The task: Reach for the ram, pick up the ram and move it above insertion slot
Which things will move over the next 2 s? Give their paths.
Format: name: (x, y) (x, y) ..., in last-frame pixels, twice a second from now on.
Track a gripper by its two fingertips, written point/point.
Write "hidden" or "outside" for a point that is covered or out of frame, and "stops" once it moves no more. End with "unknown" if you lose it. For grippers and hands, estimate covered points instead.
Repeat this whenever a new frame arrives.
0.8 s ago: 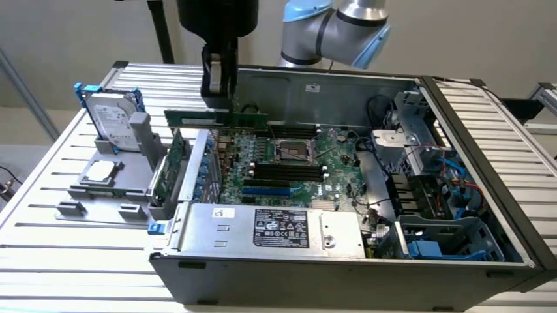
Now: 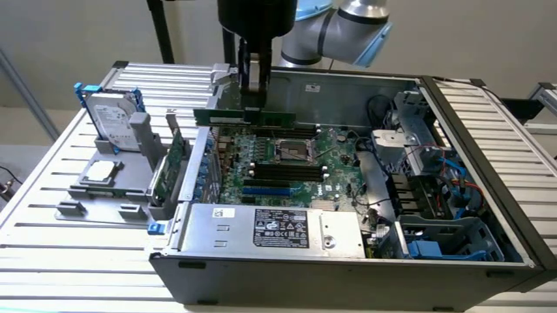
green RAM stick: (245, 118) (256, 116) (265, 111) (274, 106) (283, 102)
gripper: (253, 116)/(253, 118) (268, 114)/(268, 116) (276, 109)/(276, 111) (283, 104)/(283, 105) (291, 100)/(291, 101)

